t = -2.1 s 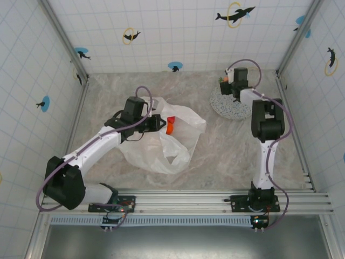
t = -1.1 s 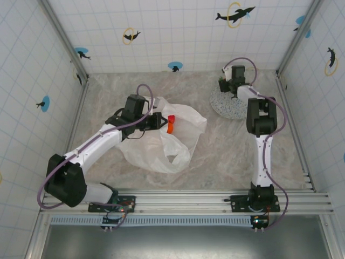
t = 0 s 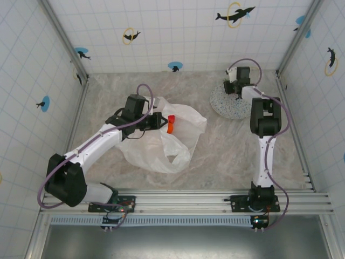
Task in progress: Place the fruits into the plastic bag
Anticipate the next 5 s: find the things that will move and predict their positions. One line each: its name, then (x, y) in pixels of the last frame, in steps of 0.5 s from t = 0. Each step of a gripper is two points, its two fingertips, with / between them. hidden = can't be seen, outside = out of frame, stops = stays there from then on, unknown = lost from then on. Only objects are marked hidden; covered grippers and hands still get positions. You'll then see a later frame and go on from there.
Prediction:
strawberry with green leaves: (231, 83) (233, 99) (210, 112) (187, 125) (174, 127) (175, 127) (178, 128) stops
robot's left gripper: (167, 121)/(167, 121) (167, 121)/(167, 121) (166, 124)/(166, 124) (166, 124)/(166, 124) (166, 124)/(166, 124) (166, 123)/(166, 123) (165, 123)/(165, 123) (164, 122)/(164, 122) (164, 121)/(164, 121) (162, 122)/(162, 122) (144, 113)/(159, 116)
robot's right gripper: (225, 85)/(234, 82) (225, 93)/(235, 91) (196, 116)/(204, 111) (175, 139)/(182, 131) (165, 128)/(173, 121) (163, 128)/(173, 119) (166, 126)/(177, 117) (183, 139)/(193, 130) (199, 139)/(214, 131) (195, 125)/(199, 122) (194, 125)/(194, 125)

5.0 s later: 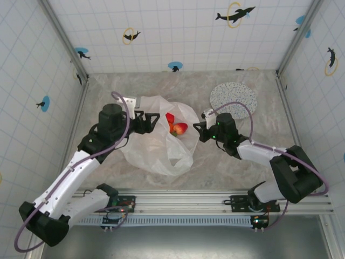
white plastic bag: (159, 135) (159, 135) (158, 136) (158, 136) (159, 133) (160, 131) (161, 128) (174, 116) (177, 110) (166, 108) (176, 107)
strawberry with green leaves: (180, 128) (180, 128) (180, 128) (182, 128) (181, 128) (181, 128) (181, 128) (181, 114) hidden hidden hidden
red fruit: (169, 118) (169, 118) (170, 119) hidden hidden hidden (169, 117) hidden hidden hidden (181, 111)
orange fruit: (168, 128) hidden hidden hidden hidden hidden hidden (172, 111) hidden hidden (179, 104)
robot's left gripper: (144, 113)/(159, 116) (183, 140)/(191, 157) (187, 150)/(189, 167) (191, 151)/(190, 167) (196, 150)/(193, 166) (192, 158)/(192, 158) (191, 142)/(191, 142) (168, 108)/(168, 108) (150, 92)/(150, 92) (156, 91)/(156, 91) (156, 95)/(167, 100)
robot's right gripper: (194, 125)/(194, 125) (194, 125)/(194, 125) (195, 125)/(195, 125) (195, 126)/(195, 126) (194, 126)/(194, 126) (194, 126)/(194, 126) (196, 115)/(196, 115) (194, 73)/(194, 73) (193, 65)/(193, 65) (189, 56)/(189, 56) (185, 62)/(197, 60)

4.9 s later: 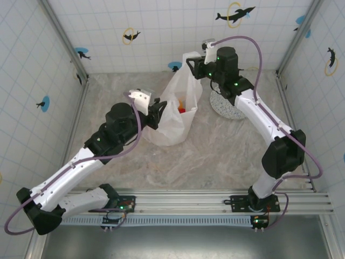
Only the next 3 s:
robot's left gripper: (160, 100)/(166, 103) (132, 90)/(155, 97) (107, 122)/(128, 116) (95, 147)/(113, 139) (100, 141)/(118, 136) (100, 137)/(118, 133) (101, 137)/(119, 133)
robot's right gripper: (187, 60)/(194, 59) (213, 64)/(235, 60) (245, 109)/(268, 112) (246, 141)/(266, 145) (248, 130)/(267, 136) (243, 130)/(262, 134) (243, 131)/(262, 134)

